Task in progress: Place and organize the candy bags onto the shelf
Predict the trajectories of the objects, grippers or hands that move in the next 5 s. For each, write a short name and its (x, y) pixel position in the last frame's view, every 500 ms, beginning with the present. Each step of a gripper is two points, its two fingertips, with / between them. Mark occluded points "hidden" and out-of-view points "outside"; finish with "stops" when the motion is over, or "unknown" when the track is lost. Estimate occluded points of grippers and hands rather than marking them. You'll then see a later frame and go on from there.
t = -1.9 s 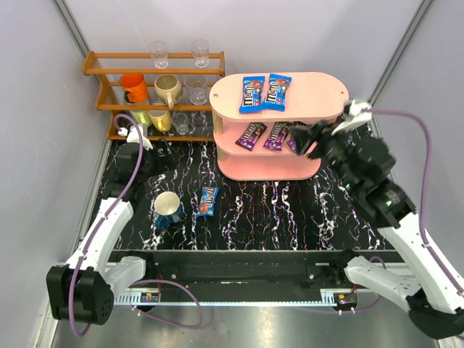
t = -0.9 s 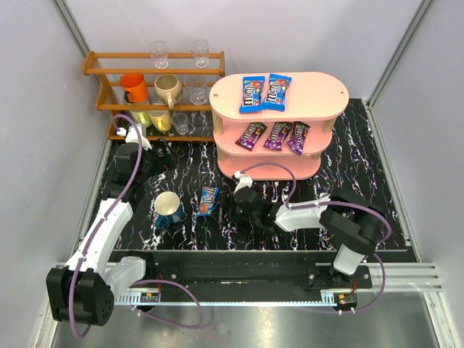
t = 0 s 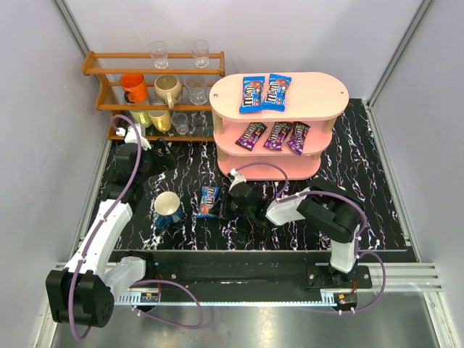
blue M&M's bag: (208, 202) (222, 211) (237, 220) (244, 224) (244, 224) (243, 225) (244, 223) (244, 222) (244, 220) (244, 218) (245, 216)
robot's right gripper: (211, 212)/(213, 212) (227, 219)/(227, 219) (245, 228)/(255, 225) (242, 213)/(242, 213) (233, 233)/(233, 233) (240, 236)/(240, 236) (248, 234)/(248, 234) (254, 234)/(254, 234) (259, 230)/(259, 230) (261, 218)/(261, 218) (257, 210)/(257, 210)

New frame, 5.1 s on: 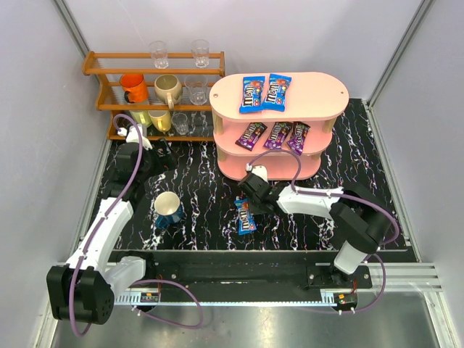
blue M&M's bag: (245, 216) (243, 216) (242, 216) (243, 216) (253, 206) (280, 150) (308, 94) (317, 78) (308, 89) (305, 92) (305, 92)
robot's left gripper: (155, 161)/(177, 155) (155, 160)/(177, 155) (155, 160)/(177, 154) (155, 160)/(177, 155) (155, 160)/(177, 155) (155, 160)/(177, 154) (154, 159)/(177, 153) (155, 159)/(177, 153) (156, 159)/(178, 154) (156, 159)/(178, 154) (153, 149)/(176, 144)
robot's right gripper: (255, 208)/(255, 208) (252, 208)/(261, 207) (253, 227)/(268, 224) (245, 225)/(258, 223) (253, 223)/(253, 223) (248, 149)/(248, 149) (308, 77)/(308, 77) (318, 88)/(318, 88) (312, 101)/(312, 101) (310, 101)/(315, 102) (321, 89)/(332, 93)

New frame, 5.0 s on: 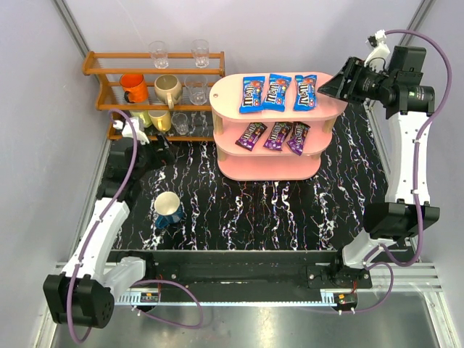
robot's left gripper: (154, 153)/(176, 148) (159, 85)/(183, 85) (193, 74)/(216, 77) (200, 73)/(223, 78) (203, 78)/(225, 83) (209, 87)/(228, 91) (212, 89)/(231, 94) (217, 91)/(235, 96) (197, 89)/(219, 94) (174, 130)/(195, 132) (180, 136)/(200, 137)
robot's right gripper: (320, 90)/(330, 94) (333, 69)/(344, 73) (316, 77)/(316, 77) (320, 83)/(320, 83) (315, 84)/(315, 84) (314, 86)/(314, 86) (308, 88)/(308, 88) (306, 88)/(306, 88) (320, 89)/(321, 89) (337, 132)/(337, 132) (310, 136)/(310, 136)

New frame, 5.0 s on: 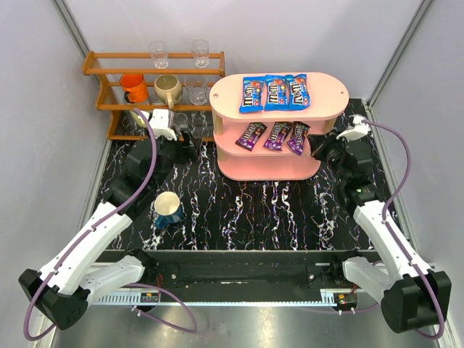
robot's left gripper: (180, 136)/(200, 138) (181, 138)/(201, 140) (181, 139)/(201, 141) (181, 141)/(201, 143) (181, 143)/(201, 144) (181, 143)/(201, 145) (179, 143)/(200, 144) (179, 143)/(200, 144) (176, 144)/(197, 145) (174, 145)/(195, 146) (171, 143)/(193, 145)
robot's right gripper: (310, 136)/(310, 136) (302, 133)/(302, 133) (299, 129)/(299, 129) (300, 128)/(300, 128) (297, 129)/(297, 129) (295, 131)/(295, 131) (300, 129)/(300, 129) (308, 139)/(308, 139) (312, 127)/(312, 127) (305, 119)/(305, 119) (300, 121)/(300, 121)

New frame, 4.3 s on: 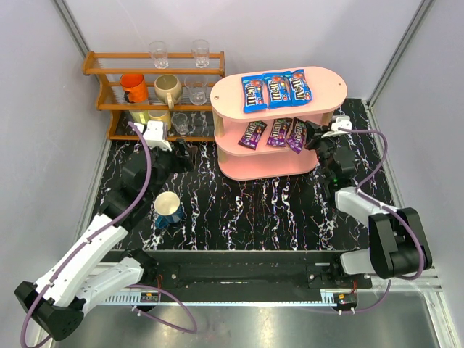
robot's left gripper: (174, 145)/(195, 146) (171, 143)/(193, 145) (170, 144)/(192, 145) (168, 145)/(190, 147) (168, 146)/(190, 147) (167, 147)/(190, 148) (164, 147)/(187, 148) stops
robot's right gripper: (307, 121)/(307, 121) (301, 120)/(301, 120) (293, 120)/(293, 120) (293, 118)/(293, 118) (293, 118)/(293, 118) (293, 119)/(293, 119) (303, 112)/(303, 112) (310, 123)/(310, 123) (313, 125)/(313, 125) (313, 129)/(313, 129) (316, 121)/(316, 121)

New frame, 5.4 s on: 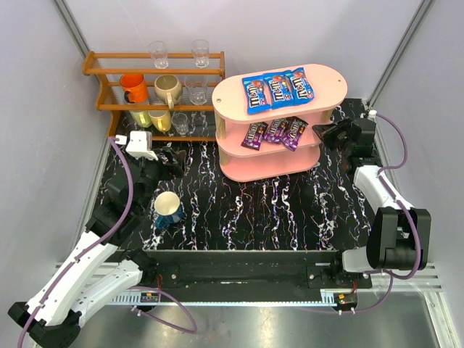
robot's right gripper: (314, 127)/(314, 127) (311, 127)/(311, 127) (308, 125)/(308, 125) (304, 122)/(304, 122) (303, 120)/(303, 120) (304, 124)/(304, 124) (316, 120)/(319, 126) (304, 149)/(309, 162) (300, 143)/(300, 155) (301, 141)/(300, 147) (300, 143)/(300, 143)

